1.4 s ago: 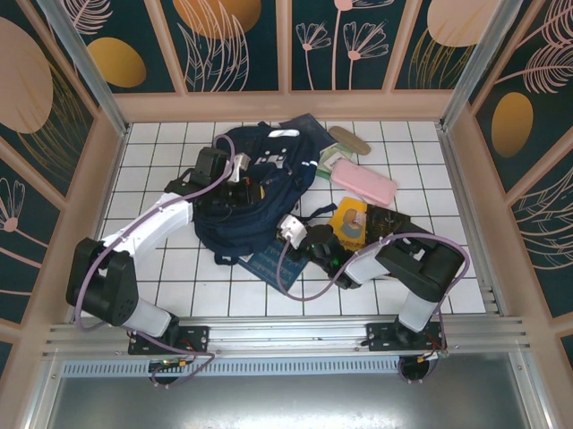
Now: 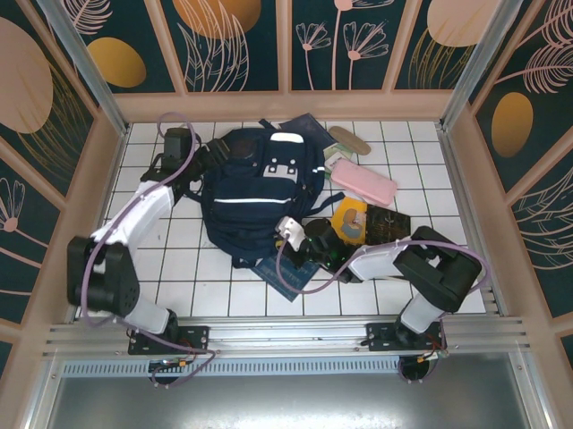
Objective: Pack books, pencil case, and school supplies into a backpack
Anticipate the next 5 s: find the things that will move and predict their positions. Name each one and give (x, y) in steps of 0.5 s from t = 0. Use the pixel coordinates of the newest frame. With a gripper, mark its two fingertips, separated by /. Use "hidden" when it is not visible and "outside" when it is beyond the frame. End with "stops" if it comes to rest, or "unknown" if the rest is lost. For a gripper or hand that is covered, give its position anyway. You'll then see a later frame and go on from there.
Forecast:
navy backpack: (258, 192) (246, 190) (234, 188) (224, 188) (223, 195) (223, 199) (223, 199) (223, 199) (222, 199) (222, 196) (221, 194)
blue book with barcode: (281, 268) (282, 269) (282, 269) (282, 271) (279, 276) stops
navy book with yellow label: (306, 135) (297, 135) (288, 136) (281, 136) stops
robot's left gripper: (203, 161)/(223, 148) (215, 188)/(221, 183) (211, 203)/(211, 202) (196, 226)/(196, 225) (186, 233)/(187, 228) (235, 196)/(254, 193) (244, 201)/(264, 208) (242, 205)/(263, 215) (248, 214)/(260, 219) (256, 212)/(256, 212) (253, 200)/(254, 200)
robot's right gripper: (278, 243)/(278, 242) (284, 237)/(285, 236) (293, 222)/(293, 221) (288, 194)/(288, 194) (285, 219)/(285, 218) (287, 217)/(287, 217) (288, 217)/(288, 217) (287, 217)/(288, 217) (288, 218)/(288, 217) (288, 217)/(288, 217) (283, 214)/(283, 214)

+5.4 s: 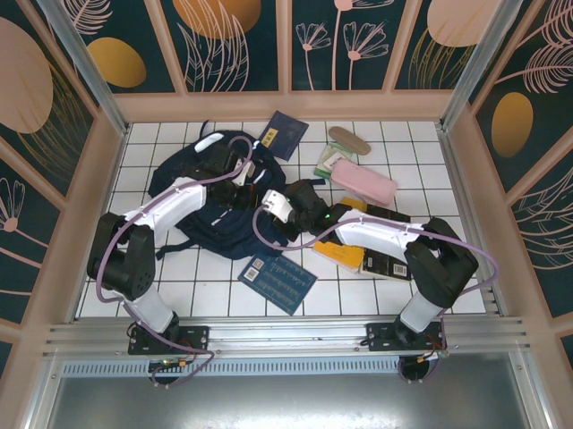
navy backpack: (222, 194) (222, 193) (227, 186) (220, 195) (214, 205) (211, 207) (211, 205) (212, 203) (212, 201) stops
robot's left gripper: (255, 201)/(256, 201) (252, 198)/(253, 198) (255, 181)/(255, 181) (253, 177)/(254, 176) (247, 179)/(247, 179) (244, 180)/(244, 180) (235, 172)/(235, 171) (231, 167)/(231, 167) (226, 162)/(226, 161) (224, 161)/(223, 161) (221, 161)/(221, 160)
robot's right gripper: (276, 220)/(276, 219) (266, 235)/(266, 235) (283, 209)/(283, 209) (287, 182)/(287, 182) (283, 192)/(283, 192) (280, 205)/(280, 205) (284, 214)/(284, 213) (278, 213)/(278, 213) (258, 232)/(258, 232) (238, 244)/(238, 244) (219, 250)/(219, 250)

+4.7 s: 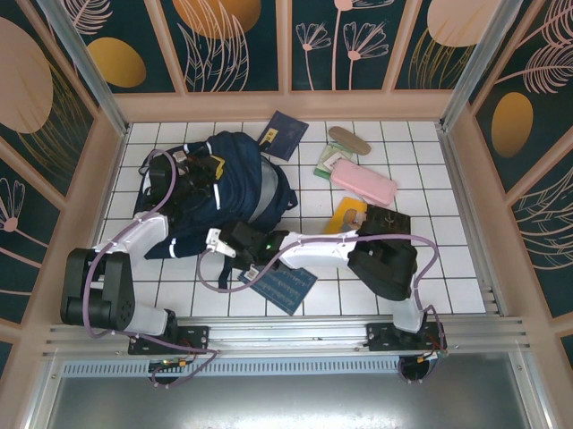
navy backpack: (213, 198) (214, 197) (214, 196) (215, 195) (207, 198) (199, 202) (191, 206) stops
black book: (387, 243) (387, 243) (387, 243) (387, 243) (387, 243) (387, 243) (387, 243) (386, 241) (345, 239) (345, 239) (341, 236)
yellow book: (346, 234) (346, 234) (346, 234) (346, 234) (346, 234) (346, 234) (346, 234) (346, 234) (329, 232) stops
robot's left gripper: (223, 161)/(223, 160) (221, 161)/(221, 161) (220, 160)/(219, 160) (224, 158)/(224, 157) (218, 168)/(219, 168) (240, 170)/(252, 168) (339, 207)/(352, 208) (337, 216)/(350, 217) (315, 206)/(329, 208) (319, 214)/(331, 216) (316, 225)/(323, 226)
robot's right gripper: (231, 248)/(231, 248) (212, 251)/(212, 251) (202, 254)/(202, 248) (222, 260)/(229, 238) (292, 177)/(309, 171) (367, 191)/(385, 198) (402, 222)/(420, 245) (388, 219)/(405, 239) (355, 225)/(370, 241) (353, 225)/(367, 241) (350, 227)/(361, 242)

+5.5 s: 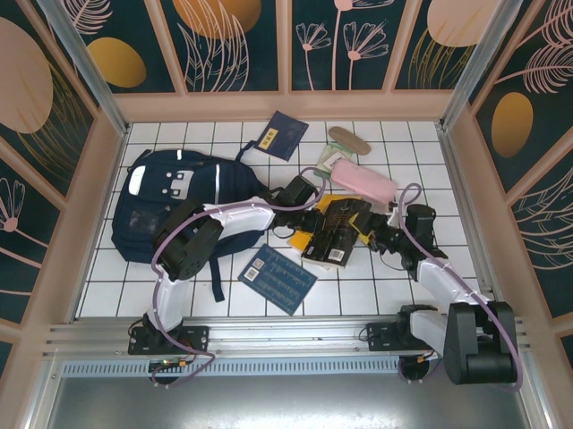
black book: (337, 232) (336, 233) (337, 233) (348, 215) (354, 194) (347, 182) (339, 170) (339, 173) (347, 169) (337, 171) (326, 174)
robot's left gripper: (318, 224)/(323, 225) (310, 224)/(318, 226) (303, 226)/(306, 227) (303, 226)/(304, 226) (303, 226)/(304, 226) (301, 219)/(310, 211) (298, 207)/(292, 188) (301, 199)/(292, 183) (316, 212)/(312, 192) (332, 205)/(326, 185) (319, 192)/(318, 189)
robot's right gripper: (349, 221)/(354, 229) (350, 229)/(352, 230) (352, 233)/(354, 235) (356, 215)/(357, 216) (368, 189)/(371, 190) (356, 174)/(357, 176) (357, 169)/(359, 171) (357, 173)/(358, 175) (360, 170)/(362, 172) (355, 177)/(356, 179) (355, 188)/(355, 190)

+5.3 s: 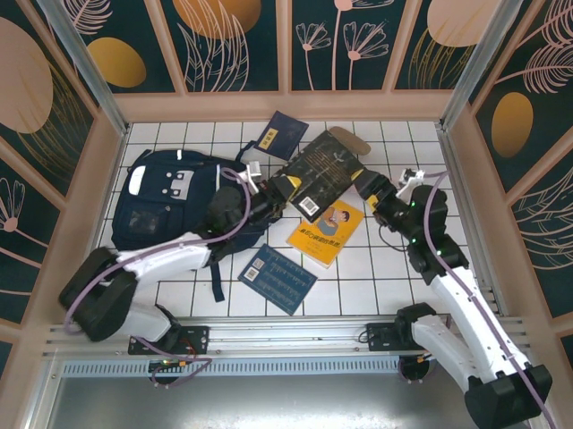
navy backpack: (191, 206) (191, 206) (191, 206) (191, 206) (191, 206) (191, 206) (191, 206) (196, 207) (199, 208) (201, 207) (211, 205)
black book: (320, 175) (314, 205) (311, 210) (310, 211) (315, 210) (325, 211) (335, 212) (335, 215) (334, 215) (332, 216) (331, 211)
robot's left gripper: (300, 184)/(301, 182) (293, 203)/(295, 203) (288, 208)/(289, 208) (286, 208)/(287, 208) (273, 195)/(284, 195) (216, 190)/(243, 182) (212, 196)/(233, 186) (230, 192)/(239, 183) (236, 199)/(241, 192) (240, 198)/(241, 197) (231, 175)/(231, 175)
robot's right gripper: (353, 177)/(367, 193) (346, 183)/(360, 191) (334, 192)/(344, 196) (330, 205)/(334, 206) (338, 203)/(339, 203) (354, 203)/(356, 204) (351, 207)/(353, 209) (349, 210)/(352, 211) (348, 210)/(351, 212) (346, 211)/(348, 213) (345, 206)/(348, 207)

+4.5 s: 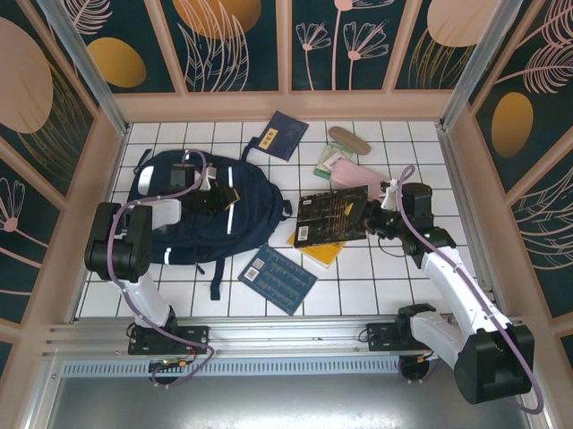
navy backpack: (201, 207) (211, 205) (218, 203) (227, 202) (233, 201) (236, 201) (237, 198) (236, 195) (232, 194) (221, 200) (210, 207)
black book: (332, 216) (331, 211) (323, 193) (338, 179) (349, 169) (327, 173) (278, 198) hidden hidden hidden hidden
robot's left gripper: (240, 198)/(241, 196) (231, 176)/(231, 176) (219, 163)/(220, 163) (222, 159)/(222, 159) (223, 159)/(223, 158) (224, 157)/(224, 157) (225, 152)/(225, 151) (224, 151)/(224, 151) (211, 148)/(211, 148) (209, 153)/(210, 153) (206, 169)/(208, 167)
robot's right gripper: (346, 211)/(348, 213) (346, 206)/(348, 208) (337, 188)/(340, 190) (341, 174)/(345, 176) (367, 167)/(371, 168) (338, 165)/(341, 167) (275, 193)/(277, 195) (226, 198)/(230, 199) (224, 193)/(237, 197) (233, 172)/(255, 177) (295, 164)/(320, 171)

